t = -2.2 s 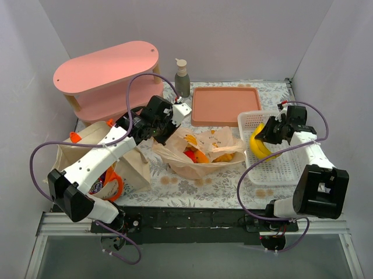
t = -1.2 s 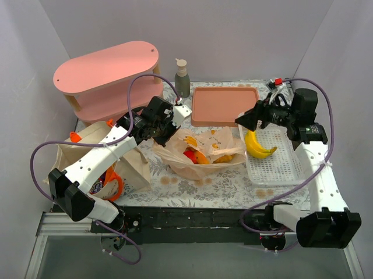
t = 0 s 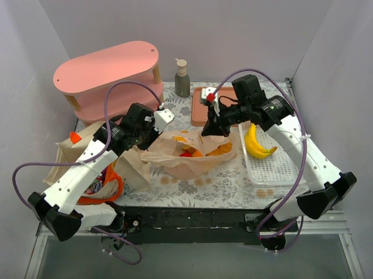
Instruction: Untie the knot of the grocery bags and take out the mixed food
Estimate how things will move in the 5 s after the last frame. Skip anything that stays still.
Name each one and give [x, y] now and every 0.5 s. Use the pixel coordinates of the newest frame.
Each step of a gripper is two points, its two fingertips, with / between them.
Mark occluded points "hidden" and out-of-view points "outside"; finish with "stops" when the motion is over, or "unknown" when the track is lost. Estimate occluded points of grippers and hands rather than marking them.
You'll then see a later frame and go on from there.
pale orange plastic bag: [191, 153] [177, 151] [183, 155] [182, 163] [181, 166] [180, 169] [181, 169] [178, 165] stops
orange-yellow mango: [196, 157] hidden [181, 167] [181, 167] [181, 170] [181, 173] [181, 175] [183, 176] [185, 176] [187, 176] [189, 174]
red apple: [186, 159] hidden [168, 169] [168, 169] [169, 171] [169, 173] hidden hidden hidden hidden hidden
slice of bread: [188, 150] [173, 154] [174, 155] [174, 158] hidden hidden hidden hidden hidden hidden hidden
golden ring-shaped pastry: [218, 150] [188, 146] [196, 150] [197, 157] hidden hidden hidden hidden hidden hidden hidden
robot's left gripper: [150, 141]/[150, 141] [147, 140]/[147, 141] [155, 148]/[155, 149] [156, 151]/[156, 152] [153, 151]/[154, 152] [148, 168]/[149, 168] [151, 162]/[152, 163] [152, 157]/[152, 158] stops
robot's right gripper: [201, 134]/[201, 134] [203, 95]/[205, 93] [199, 99]/[208, 81] [181, 143]/[181, 143] [174, 171]/[174, 171] [189, 204]/[189, 204] [182, 179]/[182, 179] [180, 167]/[183, 163] [172, 169]/[179, 160] [178, 175]/[185, 165] [184, 168]/[187, 155]

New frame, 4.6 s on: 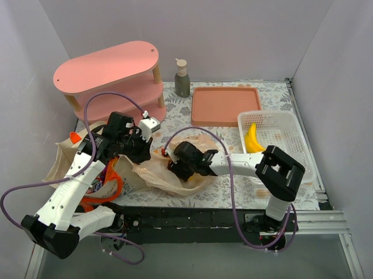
pale orange plastic bag: [177, 164] [177, 165] [178, 161] [180, 156] stops
orange-yellow mango: [187, 176] [190, 174] [206, 131] [240, 73] [274, 115] [272, 129] [267, 138] stops
robot's left gripper: [150, 157]/[151, 158] [149, 157]/[150, 158] [150, 156]/[150, 157] [148, 153]/[148, 154] [148, 153]/[149, 153] [149, 154]/[149, 155] [148, 152]/[149, 153] [147, 151]/[148, 151] [148, 151]/[149, 151] [149, 149]/[149, 149] [153, 148]/[153, 148]
robot's right gripper: [179, 175]/[185, 165] [192, 175]/[193, 162] [177, 117]/[181, 100] [241, 92]/[252, 85] [277, 124]/[285, 116] [278, 132]/[282, 122] [268, 145]/[268, 135] [267, 144]/[268, 134] [267, 146]/[269, 131] [256, 115]/[266, 97] [179, 133]/[178, 121]

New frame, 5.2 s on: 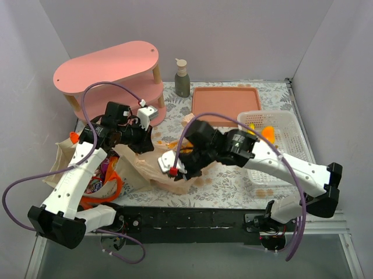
pale orange plastic bag: [178, 159] [175, 160] [173, 164] [174, 164] [173, 164] [172, 166] [174, 177] [171, 176] stops
slice of bread: hidden [169, 159] [168, 160] [167, 160] [167, 161] [167, 162] [168, 169] hidden hidden [168, 168] [168, 168]
golden ring-shaped pastry: [194, 155] [192, 158] [190, 158] [193, 158] [191, 159] [191, 160] [190, 166] hidden [189, 167] stops
robot's left gripper: [154, 148]/[154, 149] [140, 152]/[140, 152] [140, 166]/[140, 166] [139, 167]/[139, 168] [139, 167]/[140, 167] [139, 168]/[139, 169] [132, 178]/[132, 179] stops
robot's right gripper: [174, 179]/[173, 177] [185, 195]/[184, 193] [176, 189]/[174, 184] [173, 168]/[173, 166] [175, 178]/[173, 169] [175, 170]/[175, 169] [184, 193]/[184, 192] [172, 176]/[174, 170] [162, 184]/[167, 170] [168, 178]/[168, 178] [177, 181]/[177, 181]

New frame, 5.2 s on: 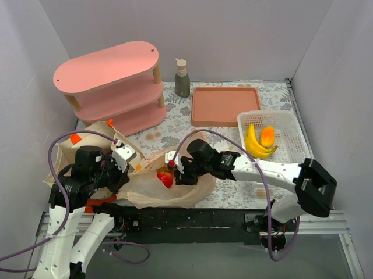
pale orange plastic bag: [170, 174] [169, 171] [169, 171] [173, 168] [177, 162] [177, 159] [177, 159] [177, 159] [176, 159] [174, 161] [168, 167]
red apple: [165, 178] [165, 178] [166, 174] [186, 149] [212, 117] hidden [285, 138] [283, 139] stops
slice of bread: [168, 168] [168, 168] [167, 167] [168, 163] stops
robot's left gripper: [129, 178]/[130, 179] [129, 178]/[129, 179] [128, 178]/[128, 178] [130, 175]/[131, 175] [140, 154]/[141, 155] [141, 154]/[141, 154] [138, 155]/[139, 155] [138, 154]/[139, 155] [138, 155]/[139, 155] [139, 156]/[139, 156] [137, 163]/[137, 164]
robot's right gripper: [175, 183]/[175, 180] [162, 182]/[166, 165] [164, 183]/[165, 170] [181, 180]/[177, 161] [244, 110]/[257, 98] [282, 138]/[298, 135] [279, 139]/[293, 136] [275, 137]/[293, 133] [244, 118]/[258, 105] [181, 174]/[178, 165] [193, 203]/[192, 199]

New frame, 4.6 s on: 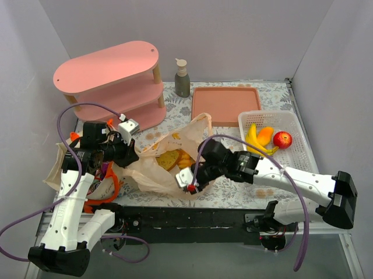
pale orange plastic bag: [174, 162] [167, 168] [172, 163] [174, 161] [176, 160] [176, 158] [176, 157] [175, 158] [173, 159] [171, 159] [173, 156]
slice of bread: [168, 160] [168, 161] [169, 160] [170, 160] [171, 160] [173, 160] [181, 118] [190, 87] [198, 88] [203, 88] [206, 93]
robot's left gripper: [139, 157]/[139, 158] [137, 164]/[137, 165] [143, 157]/[143, 158] [142, 155]/[143, 156] [142, 155]/[142, 155] [142, 153]/[143, 154] [141, 152]/[142, 152] [137, 150]/[137, 150] [137, 157]/[138, 157] [134, 158]/[135, 159] [134, 148]/[135, 149]
robot's right gripper: [183, 190]/[179, 182] [187, 194]/[186, 190] [169, 172]/[168, 168] [178, 163]/[175, 154] [173, 157]/[173, 157] [181, 159]/[181, 159] [179, 134]/[179, 134] [201, 88]/[201, 88] [204, 81]/[204, 81] [210, 89]/[210, 89] [211, 98]/[212, 95]

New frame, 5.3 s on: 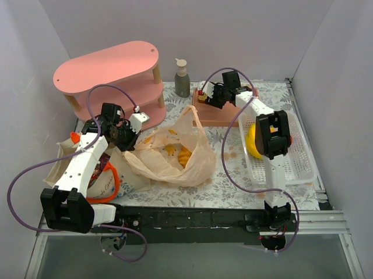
pale orange plastic bag: [174, 153] [176, 157] [179, 163] [180, 164] [180, 164] [180, 163] [181, 161] [181, 159] [185, 159] [187, 158] [189, 155]
golden ring-shaped pastry: [186, 158] [187, 159] [189, 160] [190, 161] hidden hidden hidden [194, 158] stops
robot's left gripper: [134, 148]/[135, 149] [148, 145]/[149, 145] [156, 148]/[157, 148] [151, 155]/[151, 156] [148, 157]/[149, 158] [147, 159]/[147, 159] [146, 158]/[146, 158] [147, 156]/[148, 157] [155, 157]/[155, 157] [162, 153]/[163, 154] [162, 153]/[163, 154]
robot's right gripper: [212, 104]/[214, 94] [183, 80]/[185, 67] [178, 162]/[178, 160] [185, 169]/[183, 162] [189, 168]/[187, 158] [191, 172]/[189, 160] [189, 167]/[189, 155] [193, 162]/[193, 161] [184, 150]/[184, 149] [193, 165]/[195, 155] [195, 163]/[197, 151]

